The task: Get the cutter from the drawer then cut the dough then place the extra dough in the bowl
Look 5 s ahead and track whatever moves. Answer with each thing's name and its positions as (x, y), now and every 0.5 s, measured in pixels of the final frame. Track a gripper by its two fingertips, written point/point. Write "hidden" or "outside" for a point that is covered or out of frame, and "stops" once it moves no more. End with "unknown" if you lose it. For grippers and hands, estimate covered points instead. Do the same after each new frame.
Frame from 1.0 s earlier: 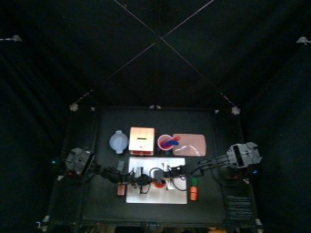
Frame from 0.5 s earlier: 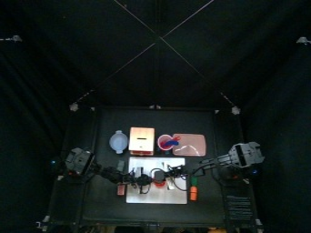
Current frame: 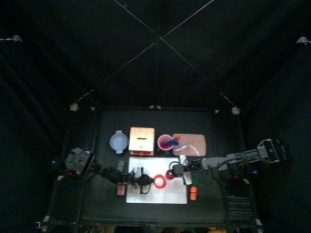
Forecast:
red dough ring: (159, 181) (157, 181) (156, 180) (156, 180) (156, 180) (156, 180) (156, 180) (157, 179) (155, 165) (134, 144) (122, 138)
left gripper: (155, 180)/(155, 181) (154, 178)/(154, 179) (153, 175)/(153, 178) (152, 175)/(152, 181) (153, 175)/(152, 183) (154, 176)/(153, 183) (154, 177)/(153, 181) (155, 176)/(154, 179) (151, 163)/(151, 165) (131, 143)/(132, 144) (119, 136)/(120, 138)
right gripper: (168, 172)/(169, 175) (171, 168)/(171, 171) (171, 166)/(172, 171) (169, 164)/(170, 173) (169, 164)/(170, 173) (169, 164)/(170, 173) (169, 164)/(170, 173) (169, 163)/(169, 173) (166, 163)/(166, 172) stops

